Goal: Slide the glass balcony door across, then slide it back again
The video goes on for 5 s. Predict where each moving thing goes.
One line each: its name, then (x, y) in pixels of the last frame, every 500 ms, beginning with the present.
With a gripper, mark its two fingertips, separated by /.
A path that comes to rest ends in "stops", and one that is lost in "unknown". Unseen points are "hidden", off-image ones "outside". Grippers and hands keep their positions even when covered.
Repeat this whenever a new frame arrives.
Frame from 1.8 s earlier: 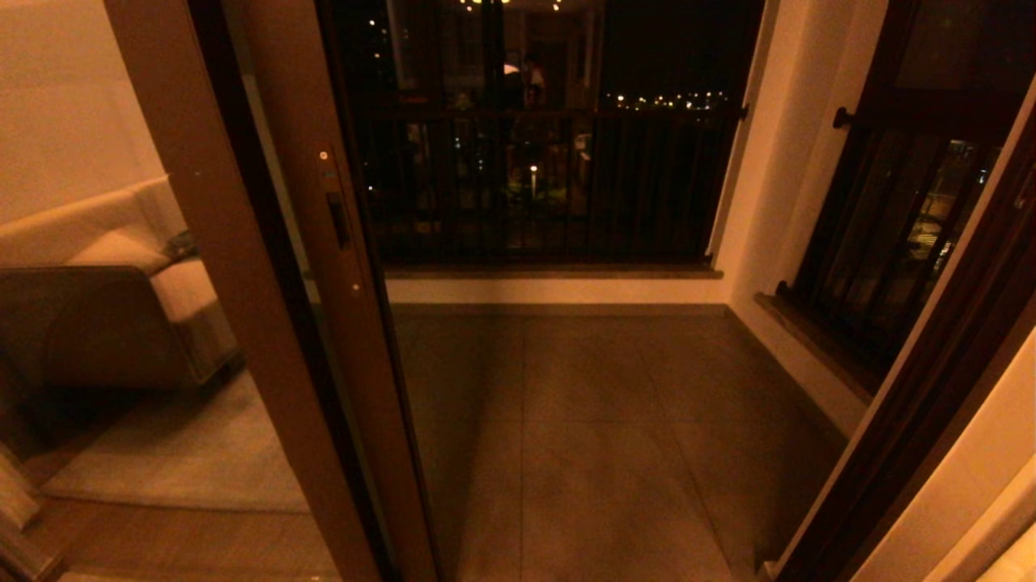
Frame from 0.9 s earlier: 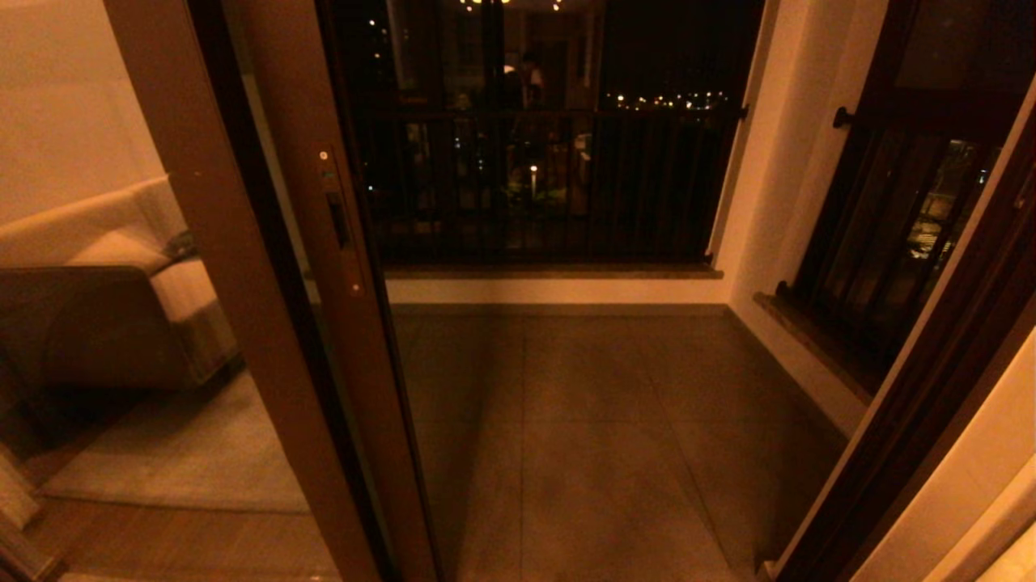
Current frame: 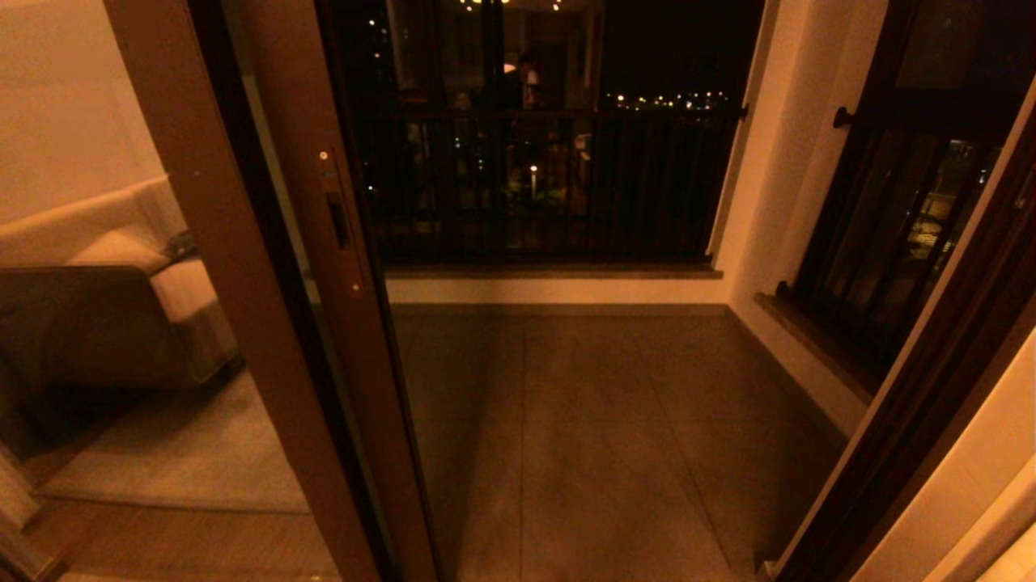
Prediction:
robot's left gripper: outside (156, 228)/(158, 227) (311, 157)/(314, 157) (333, 179)/(336, 179) (332, 186)/(368, 181) (326, 203)/(390, 193) (335, 205)/(407, 194) (341, 206)/(414, 195) (346, 207)/(420, 196) (351, 208)/(425, 198) (366, 206)/(439, 197)

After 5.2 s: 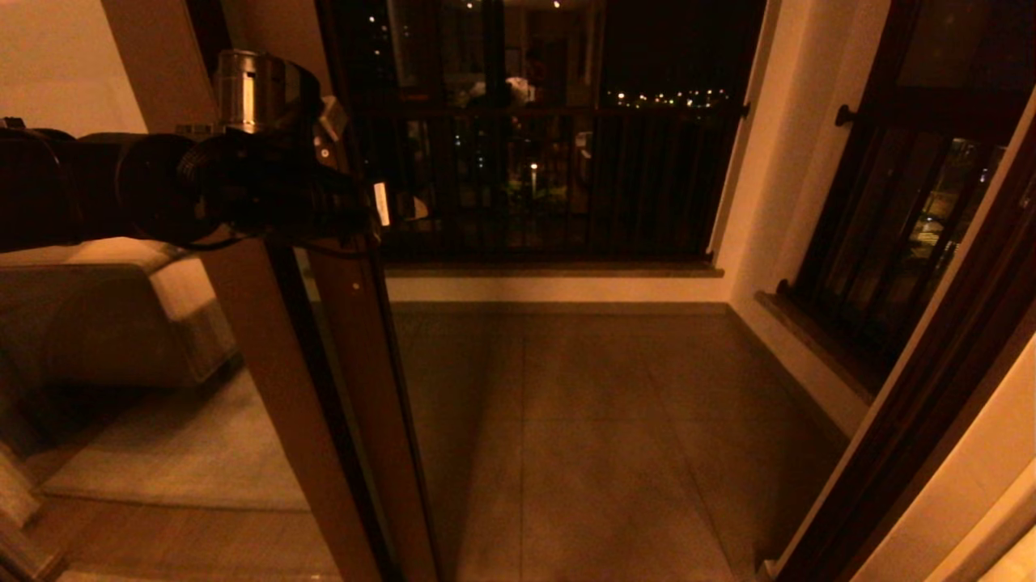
sliding glass door: (291, 288) (294, 288) (306, 288) (319, 288) (332, 288) stops
robot's left gripper: (371, 208)/(445, 199) (384, 207)/(460, 202) (399, 205)/(476, 201) (413, 202)/(492, 201) (432, 199)/(512, 200) (421, 199)/(503, 199) (415, 200)/(491, 199) (413, 203)/(487, 202) (416, 203)/(488, 201) (432, 201)/(503, 200) (444, 197)/(517, 196)

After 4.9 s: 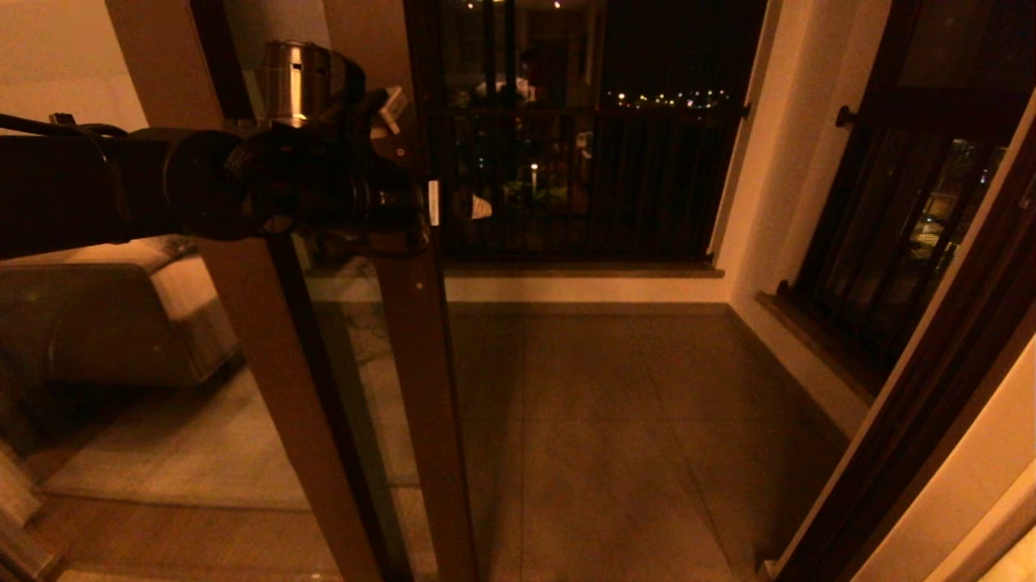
sliding glass door: (337, 288) (344, 288) (358, 288) (371, 288) (375, 288) (378, 288) (389, 288) (402, 288) (413, 288) (422, 288) (424, 288)
robot's left gripper: (441, 197)/(514, 196) (455, 196)/(529, 196) (474, 195)/(548, 196) (487, 196)/(561, 197) (500, 205)/(575, 209) (513, 211)/(588, 218) (526, 217)/(602, 225) (544, 224)/(621, 234) (559, 234)/(636, 245) (583, 220)/(669, 233) (568, 200)/(661, 210)

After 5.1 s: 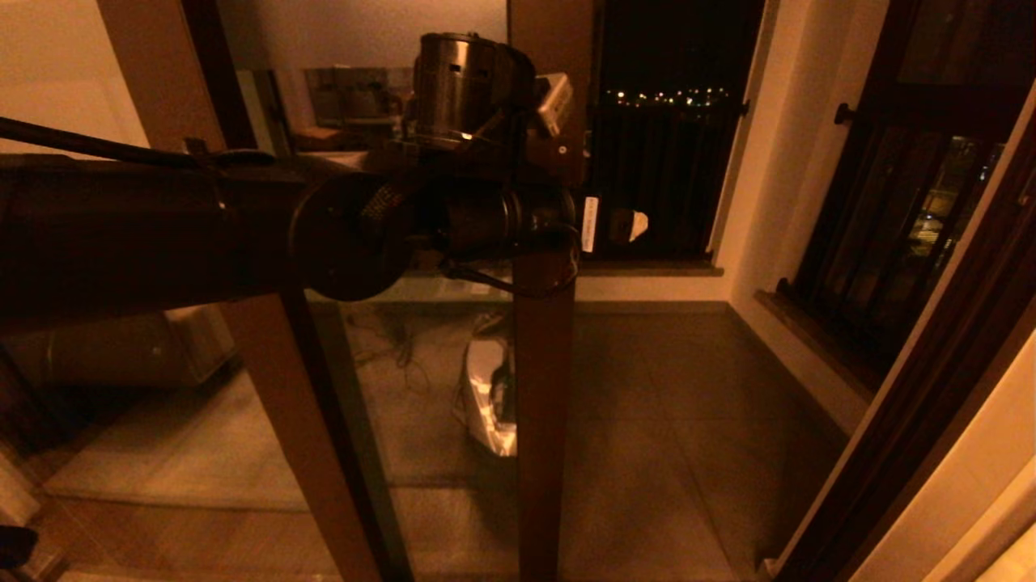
robot's left gripper: (557, 192)/(653, 199) (435, 208)/(496, 214) (136, 271)/(140, 272) outside outside outside stops
robot's right gripper: outside outside outside outside outside outside outside outside outside (762, 51)/(765, 52) (627, 197)/(630, 196)

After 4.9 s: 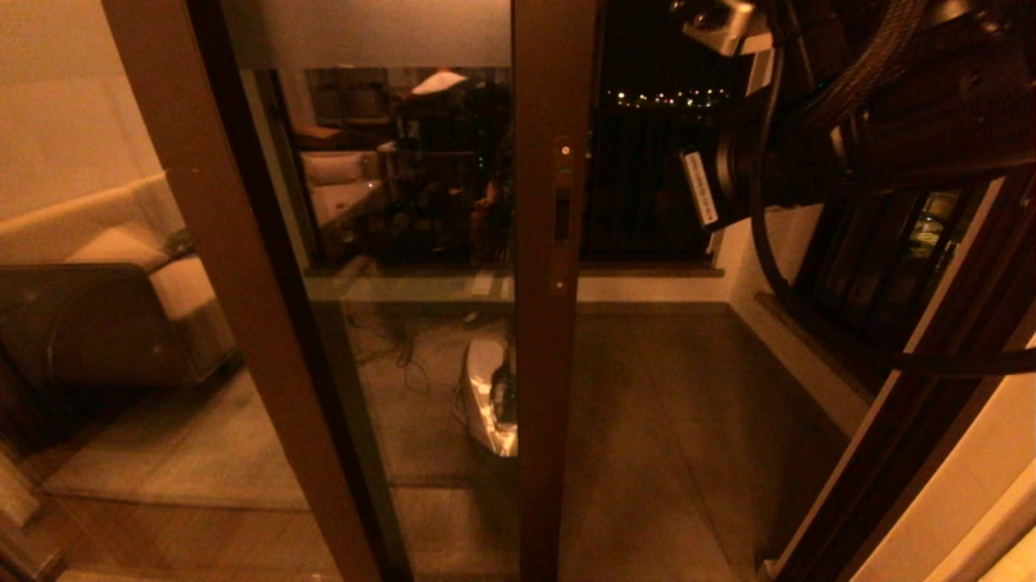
robot's right gripper: (631, 186)/(634, 184) (587, 199)/(590, 199) (580, 201)/(583, 201) (582, 196)/(585, 196) (583, 196)/(585, 196) (575, 194)/(577, 193) (580, 200)/(583, 199) (584, 205)/(586, 204) (594, 206)/(596, 205) (603, 205)/(605, 205) (612, 204)/(614, 203)

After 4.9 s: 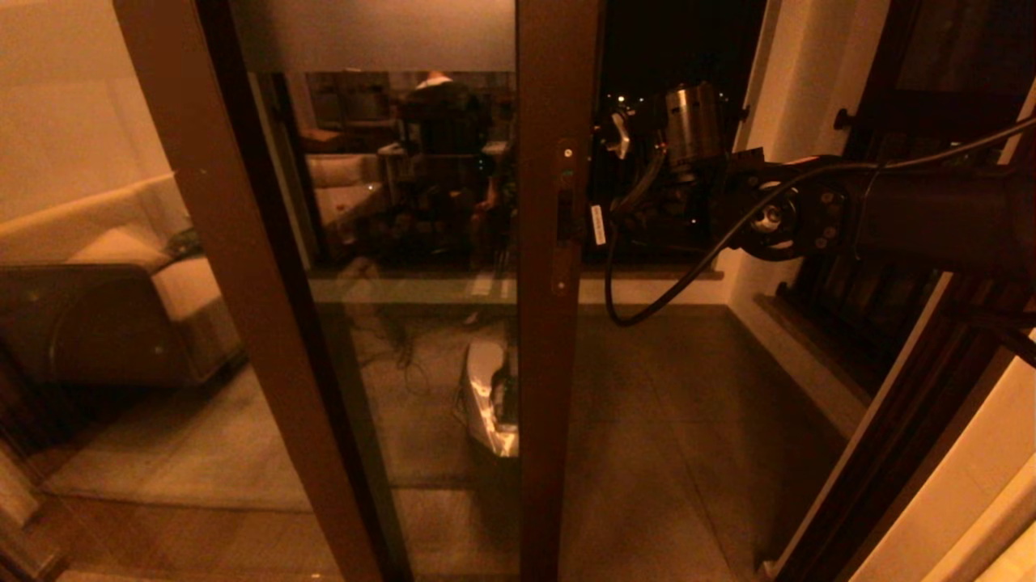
sliding glass door: (427, 288) (432, 288) (437, 288) (444, 288) stops
robot's right gripper: (611, 204)/(613, 204) (618, 203)/(620, 203) (630, 197)/(632, 197) (639, 192)/(642, 191) (630, 192)/(632, 192) (614, 190)/(617, 189) (635, 188)/(637, 187) (617, 193)/(620, 192) (618, 201)/(621, 200) (637, 200)/(639, 199) (655, 199)/(657, 198)

